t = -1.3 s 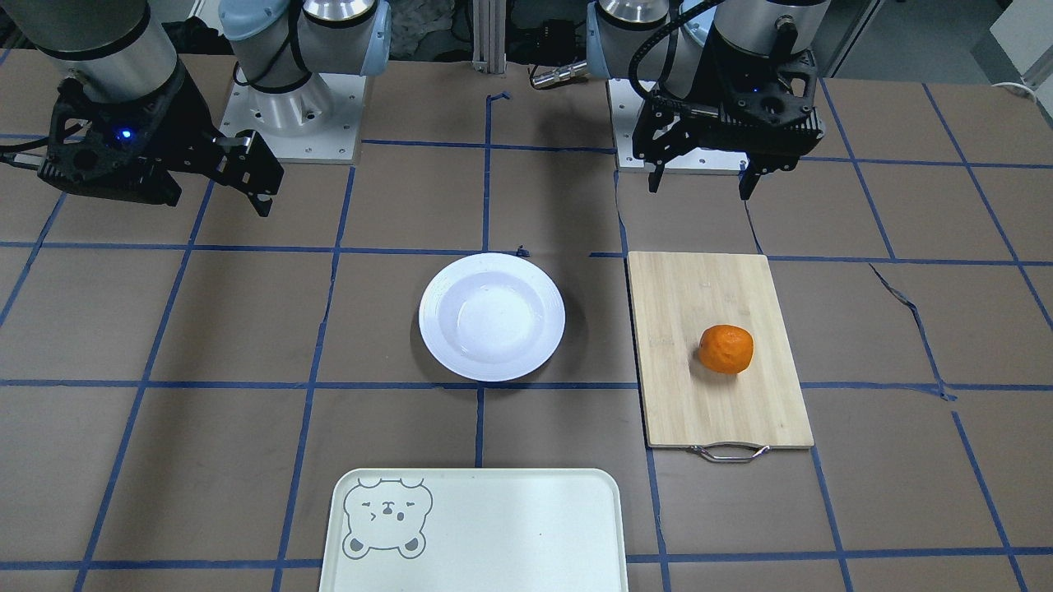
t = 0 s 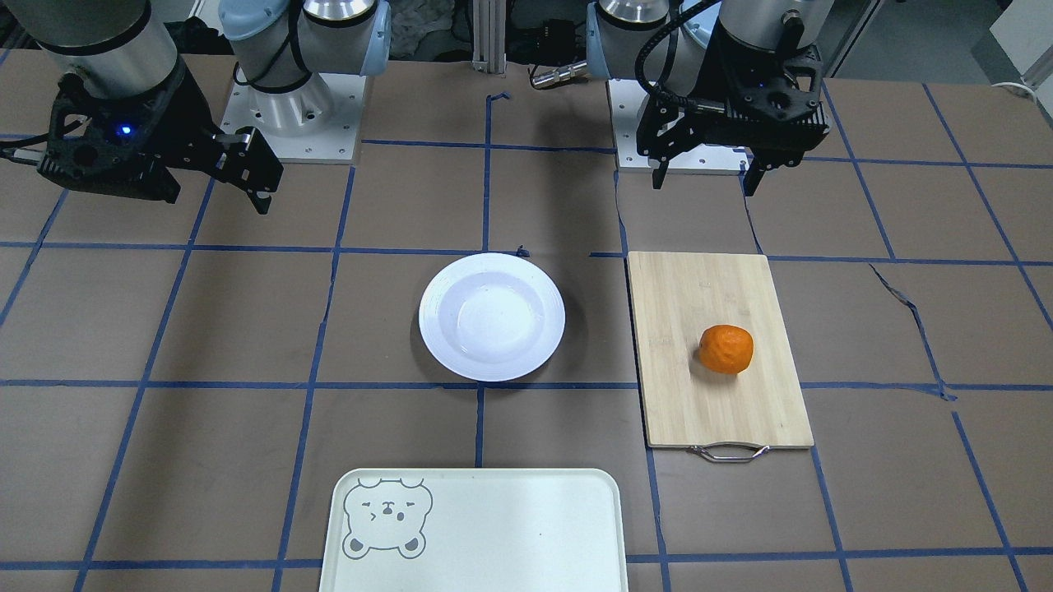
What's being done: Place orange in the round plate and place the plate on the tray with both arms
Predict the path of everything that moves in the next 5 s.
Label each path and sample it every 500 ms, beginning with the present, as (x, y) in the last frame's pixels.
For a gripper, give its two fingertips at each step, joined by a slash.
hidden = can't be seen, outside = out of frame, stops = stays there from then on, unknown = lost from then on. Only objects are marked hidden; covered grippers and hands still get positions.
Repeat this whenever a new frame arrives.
orange: (726, 349) (726, 349) (726, 349) (726, 349) (726, 349) (726, 349) (726, 349) (726, 349) (723, 348) (704, 339) (580, 303)
robot's left gripper: (743, 190)/(660, 184) (742, 190)/(660, 184) (743, 190)/(660, 184) (744, 191)/(661, 185) (766, 230)/(687, 228) (772, 355)/(699, 355) (781, 392)/(715, 387) (758, 361)/(699, 355) (745, 355)/(700, 350) (711, 343)/(666, 341) (576, 299)/(530, 300)

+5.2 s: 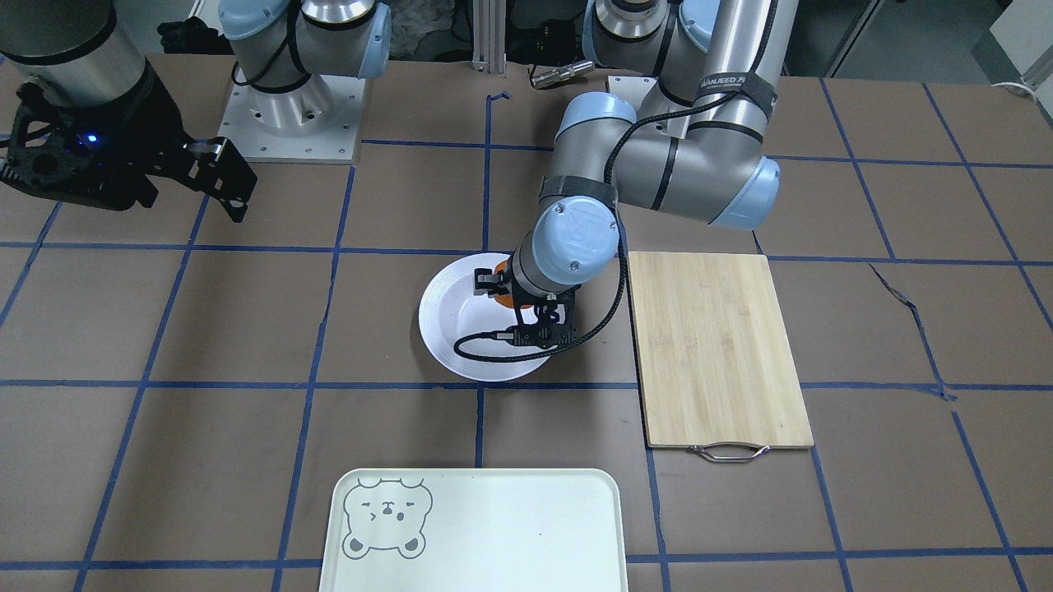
orange: (515, 285) (507, 286) (498, 287) (494, 288) (494, 288) (494, 288) (494, 288) (494, 288) (494, 288) (495, 287) (504, 294)
robot's left gripper: (540, 291)/(496, 292) (520, 302)/(478, 302) (535, 310)/(477, 313) (616, 271)/(539, 272) (712, 221)/(631, 224) (718, 212)/(640, 208) (730, 216)/(650, 212) stops
robot's right gripper: (239, 216)/(157, 202) (203, 227)/(124, 216) (249, 274)/(180, 273) (315, 308)/(258, 315) (390, 329)/(339, 346) (447, 336)/(398, 358) (469, 331)/(424, 354) (472, 331)/(428, 353) (472, 332)/(429, 352) (476, 332)/(442, 349) (470, 338)/(455, 346)

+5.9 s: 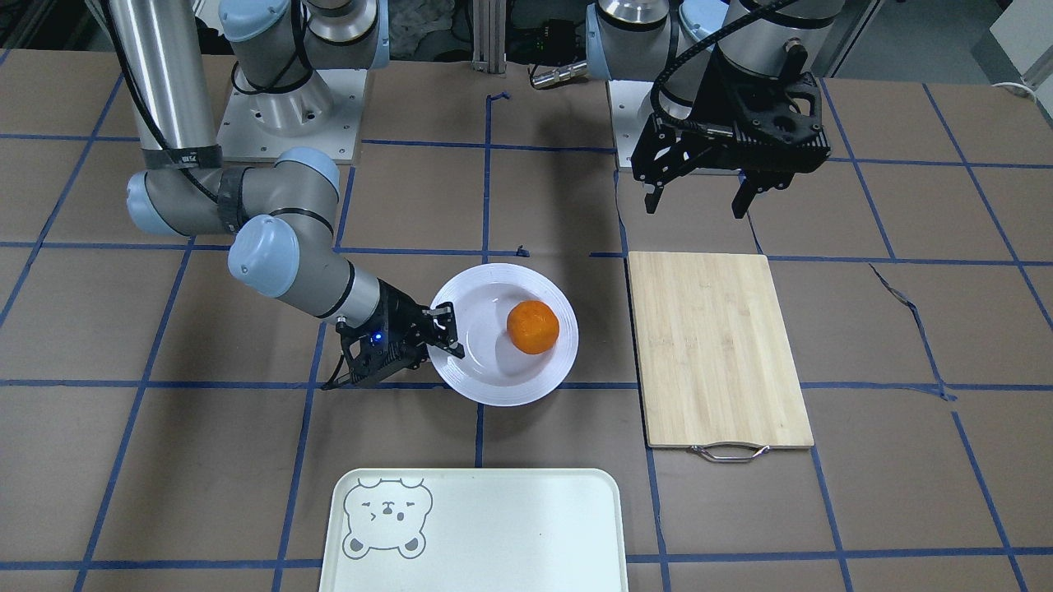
orange: (531, 326) (530, 389) (518, 464) (498, 548) (499, 573) (513, 565) (509, 568) (505, 573) stops
round white plate: (503, 334) (502, 388) (495, 453) (484, 527) (479, 553) stops
robot's right gripper: (463, 354)/(460, 356) (458, 390)/(454, 392) (439, 503)/(435, 504) (428, 580)/(425, 580) (422, 580)/(418, 580) (428, 577)/(398, 579) (390, 573)/(330, 577) (327, 485)/(256, 482) (279, 346)/(197, 338) (256, 268)/(171, 258) (258, 233)/(173, 223)

